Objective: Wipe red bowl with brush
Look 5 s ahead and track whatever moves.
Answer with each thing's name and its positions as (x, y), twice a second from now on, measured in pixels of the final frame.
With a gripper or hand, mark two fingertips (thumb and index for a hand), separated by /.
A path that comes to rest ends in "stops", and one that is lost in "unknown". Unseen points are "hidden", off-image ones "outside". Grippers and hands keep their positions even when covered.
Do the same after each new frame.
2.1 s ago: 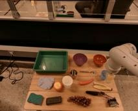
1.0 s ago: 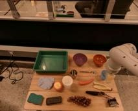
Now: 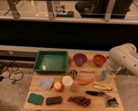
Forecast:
human hand on the left: outside outside outside outside outside outside outside (87, 7)/(84, 9) (80, 7)/(78, 9) (75, 5)/(72, 7) (72, 6)/(70, 7)
human hand on the right: outside outside outside outside outside outside outside (95, 3)/(96, 4) (92, 5)/(93, 7) (89, 6)/(91, 8) (89, 7)/(91, 10)
robot's right gripper: (108, 82)/(104, 66) (108, 82)/(104, 66) (108, 82)/(104, 66) (108, 82)/(104, 66) (108, 82)/(104, 66) (108, 82)/(104, 66) (108, 82)/(104, 66) (108, 82)/(104, 66) (108, 83)/(104, 66) (109, 88)/(105, 71) (111, 95)/(106, 77)

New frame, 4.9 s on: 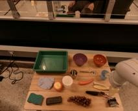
human hand on the left: (72, 6)/(70, 7) (72, 6)/(70, 8) (72, 6)/(69, 7) (71, 7)/(68, 8) (68, 7)/(65, 8) (67, 5)/(64, 6) (64, 10)/(62, 11) (62, 16)/(59, 16) (68, 9)/(66, 10) (72, 5)/(70, 7) (70, 6)/(68, 7)
human hand on the right: (89, 7)/(91, 10) (89, 7)/(90, 10) (87, 7)/(88, 9) (84, 8)/(83, 10) (79, 9)/(80, 11) (78, 10)/(78, 12) (77, 10)/(78, 12) (77, 10)/(78, 12) (77, 7)/(77, 10) (78, 5)/(78, 8) (78, 5)/(79, 7)
robot's right gripper: (110, 94)/(106, 75) (111, 101)/(106, 82) (111, 104)/(106, 85) (111, 105)/(106, 85) (109, 110)/(105, 91) outside/(100, 93) outside/(98, 93) (101, 108)/(97, 91) (103, 107)/(99, 90) (104, 106)/(100, 89) (105, 107)/(102, 90)

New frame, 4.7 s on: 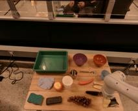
black-handled brush: (103, 98) (103, 100) (102, 101) (102, 104) (101, 106) (101, 106) (100, 105) (100, 105) (100, 105) (100, 105) (99, 101)
bunch of red grapes: (80, 101) (80, 101) (80, 101) (80, 102) (79, 104) (77, 106) hidden hidden hidden hidden hidden
human hand on the left: (73, 5)/(71, 6) (69, 6)/(66, 7) (65, 7)/(62, 8) (63, 8)/(60, 9) (67, 10)/(63, 11) (68, 12)/(64, 13) (69, 12)/(64, 13) (70, 11)/(65, 12) (68, 9)/(64, 10) (65, 8)/(61, 9) (68, 9)/(64, 10)
human hand on the right: (78, 4)/(79, 6) (78, 5)/(79, 8) (78, 7)/(79, 9) (77, 8)/(78, 11) (74, 10)/(75, 13) (74, 11)/(75, 13) (74, 10)/(76, 12) (76, 8)/(78, 9) (79, 7)/(80, 9) (80, 9)/(80, 11) (77, 11)/(78, 13)
robot's right gripper: (104, 106)/(101, 90) (105, 108)/(102, 91) (104, 110)/(100, 93) (101, 108)/(99, 97) (100, 104)/(100, 102) (99, 103)/(98, 102) (97, 101)/(97, 100) (97, 101)/(97, 100) (97, 101)/(97, 100) (97, 101)/(97, 100) (96, 98)/(96, 97)

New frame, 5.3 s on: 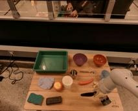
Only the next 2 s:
black-handled brush: (97, 97) (97, 87) (99, 83) (99, 83) (97, 75)
robot's right gripper: (94, 93)/(94, 92) (94, 83)/(94, 82) (96, 79)/(96, 78) (96, 79)/(96, 78) (94, 71)/(94, 70)

